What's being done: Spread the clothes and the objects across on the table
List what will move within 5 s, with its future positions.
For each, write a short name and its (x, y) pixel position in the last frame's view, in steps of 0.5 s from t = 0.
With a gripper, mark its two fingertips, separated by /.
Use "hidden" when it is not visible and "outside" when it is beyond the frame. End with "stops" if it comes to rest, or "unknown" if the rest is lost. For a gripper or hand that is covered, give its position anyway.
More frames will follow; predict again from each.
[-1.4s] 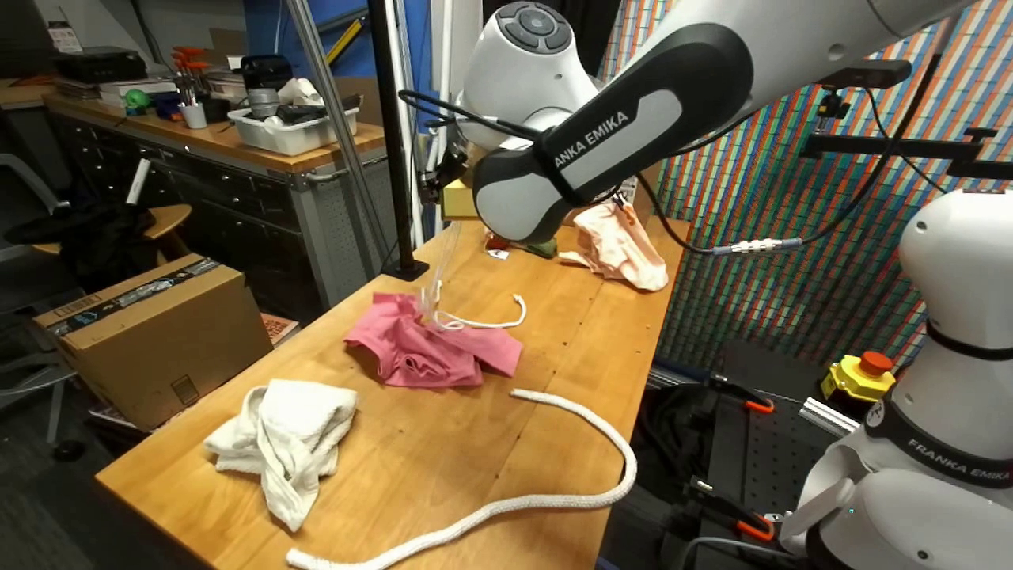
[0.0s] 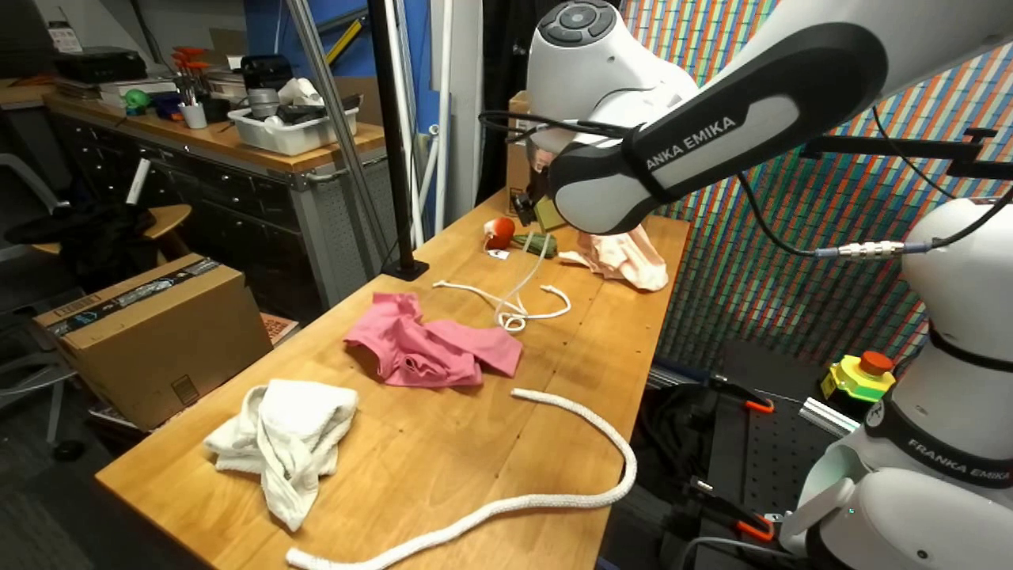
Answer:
thin white rope: (514, 293) (526, 295) (535, 297) (540, 301) (551, 306) (552, 306) stops
gripper: (551, 221)/(550, 221) (588, 231)/(587, 231) (611, 248)/(610, 248) (622, 259)/(621, 260) (645, 271)/(644, 271) (642, 271)/(640, 272) (635, 269)/(632, 271) (647, 258)/(624, 278) (636, 248)/(612, 287) (628, 233)/(624, 276) (623, 196)/(618, 229)

